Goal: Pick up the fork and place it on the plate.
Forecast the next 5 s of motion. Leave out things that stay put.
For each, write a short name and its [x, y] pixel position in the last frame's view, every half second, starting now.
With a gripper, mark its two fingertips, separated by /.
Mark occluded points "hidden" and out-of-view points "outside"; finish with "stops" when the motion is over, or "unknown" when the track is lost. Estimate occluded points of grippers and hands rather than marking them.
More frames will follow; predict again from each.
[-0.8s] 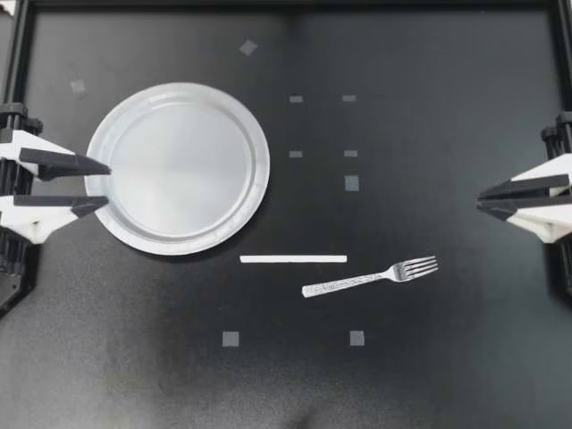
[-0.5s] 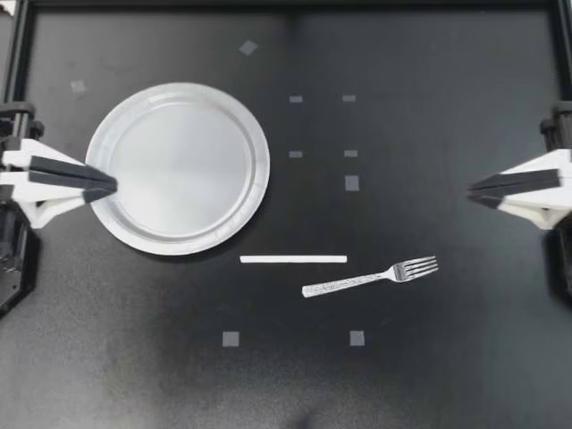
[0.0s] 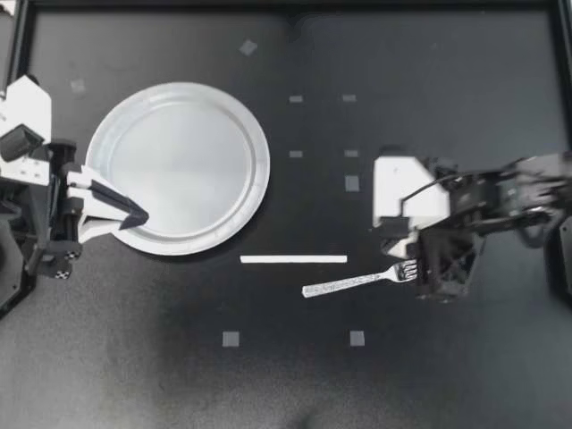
silver metal fork: [377, 277] [377, 277] [377, 277] [376, 278] [344, 219] [280, 141] [248, 134] [248, 150] [252, 156] [251, 160] [247, 156]
robot's left gripper: [144, 216]/[144, 217] [137, 192]/[140, 232] [145, 203]/[145, 244] [145, 209]/[144, 251] [148, 195]/[143, 232] [153, 223]/[149, 210] [176, 221]/[168, 210] [179, 227]/[168, 218] [178, 225]/[170, 218] [179, 225]/[177, 223] [180, 225]/[177, 224]
robot's right gripper: [388, 252]/[389, 239] [387, 286]/[387, 249] [381, 298]/[383, 263] [380, 289]/[381, 273] [349, 255]/[349, 254] [284, 116]/[283, 115] [253, 125]/[253, 124] [255, 146]/[254, 145] [259, 151]/[258, 150] [257, 155]/[257, 154] [257, 164]/[249, 143]

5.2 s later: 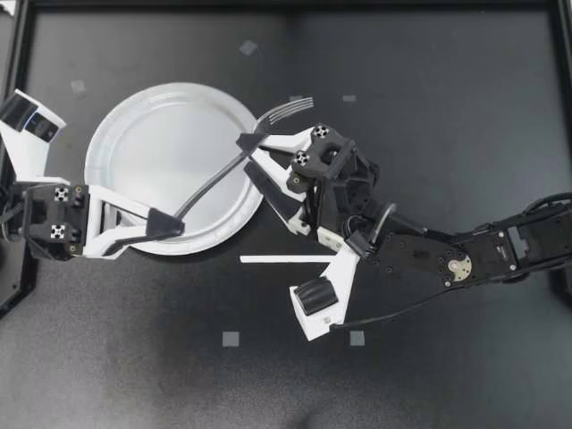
silver metal fork: [245, 154] [186, 228] [165, 217] [145, 206] [140, 231] [143, 236] stops
robot's left gripper: [176, 226]/[174, 224] [133, 265]/[136, 266] [77, 238]/[82, 241] [92, 245]/[97, 248] [91, 280]/[96, 284] [100, 295]/[104, 299] [105, 305]/[109, 309] [94, 298]/[110, 311] [85, 288]/[114, 314] [97, 262]/[109, 295] [118, 211]/[114, 269]
robot's right gripper: [256, 171]/[245, 132] [255, 157]/[251, 112] [287, 175]/[294, 123] [290, 183]/[297, 132] [289, 190]/[297, 137] [290, 190]/[298, 138] [290, 194]/[297, 142] [290, 195]/[297, 143] [290, 195]/[297, 143] [284, 212]/[289, 158] [272, 247]/[290, 177]

